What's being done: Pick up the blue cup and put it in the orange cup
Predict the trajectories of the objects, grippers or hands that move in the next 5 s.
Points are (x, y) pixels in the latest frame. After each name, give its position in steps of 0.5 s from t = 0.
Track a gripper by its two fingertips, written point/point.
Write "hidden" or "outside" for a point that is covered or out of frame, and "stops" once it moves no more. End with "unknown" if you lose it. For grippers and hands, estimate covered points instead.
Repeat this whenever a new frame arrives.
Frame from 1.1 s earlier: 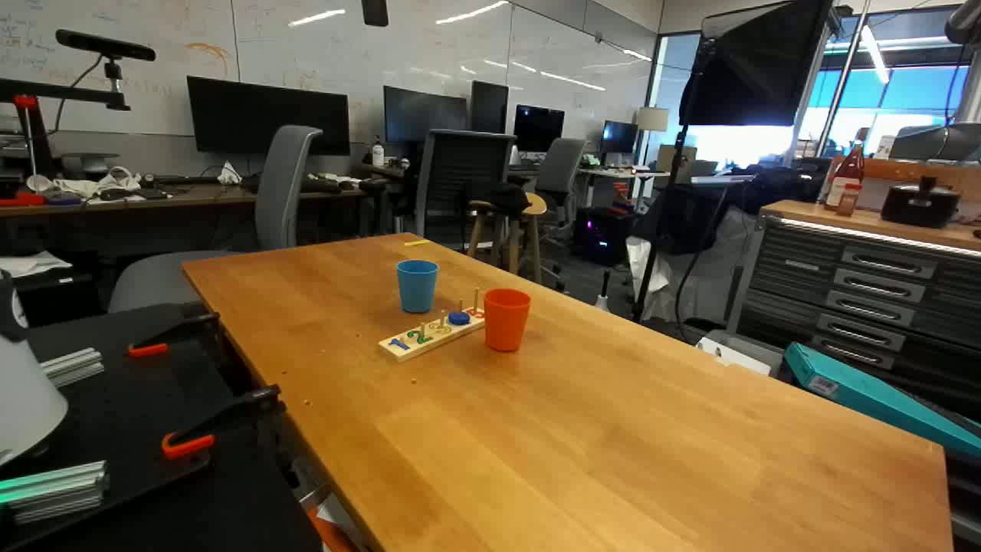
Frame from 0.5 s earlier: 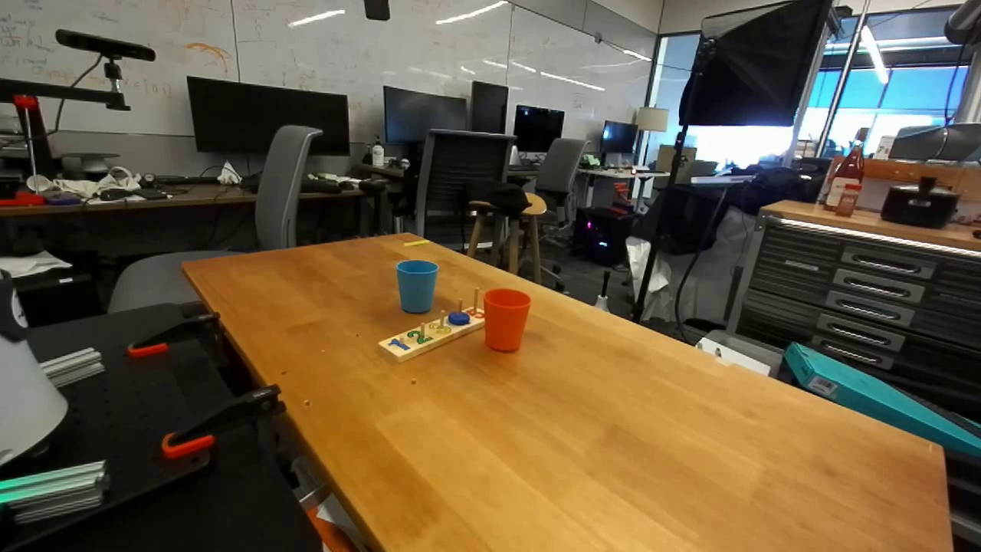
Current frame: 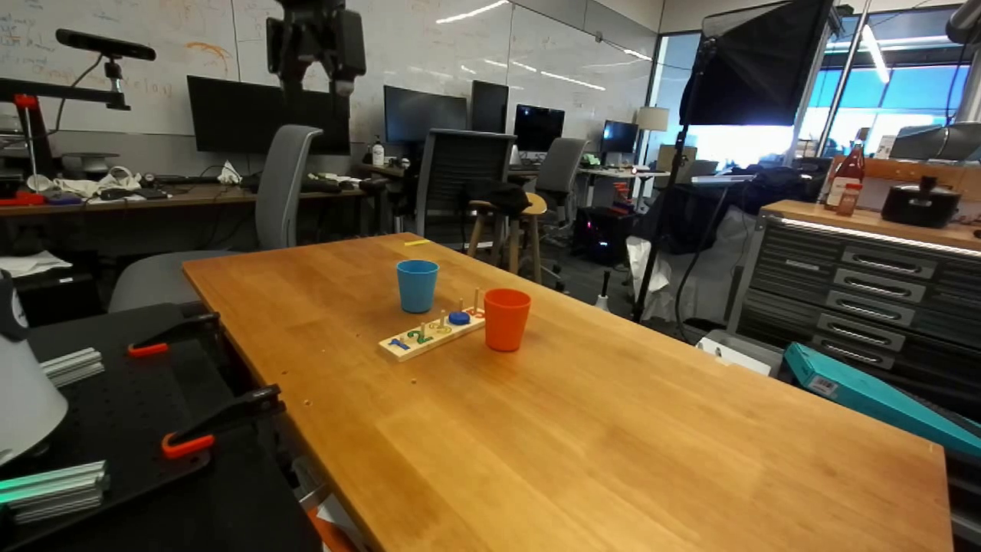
blue cup: (417, 287) (417, 287) (417, 287) (417, 287) (417, 287) (416, 286) (405, 278) (425, 263) (452, 250) (484, 249) (490, 265)
gripper: (343, 117)/(300, 115) (330, 171)/(290, 168) (345, 225)/(309, 221) (386, 236)/(354, 235) (406, 248)/(379, 249) (408, 278)/(385, 277) (405, 291)/(397, 291) (412, 277)/(410, 277) (451, 262)/(450, 262) (480, 263)/(478, 263) (486, 284)/(484, 283)

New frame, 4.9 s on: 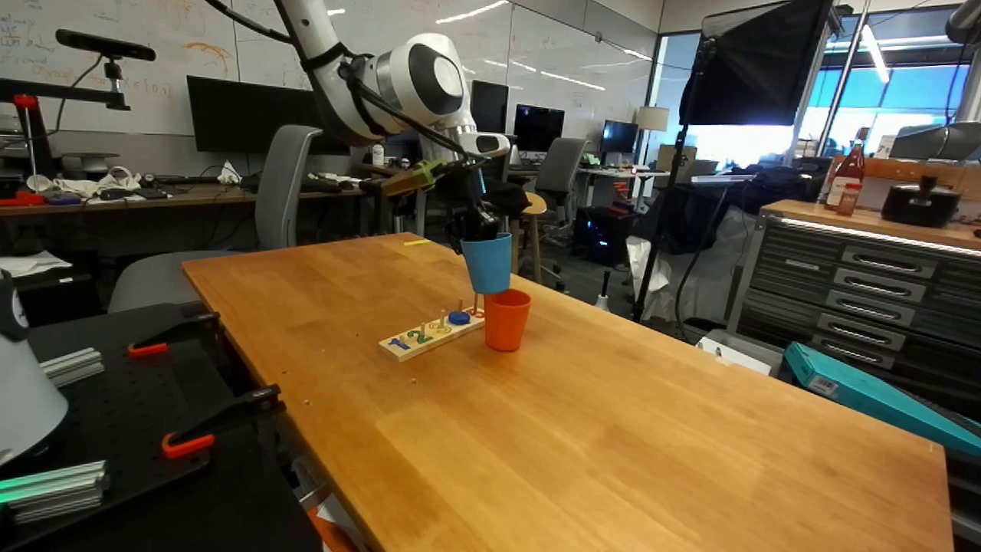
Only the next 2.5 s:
blue cup: (487, 262) (495, 273) (498, 304) stops
gripper: (481, 279)/(480, 279) (495, 286)/(493, 286) (494, 290)/(479, 288) (487, 271)/(459, 264) (467, 207)/(434, 199) (455, 168)/(415, 160)

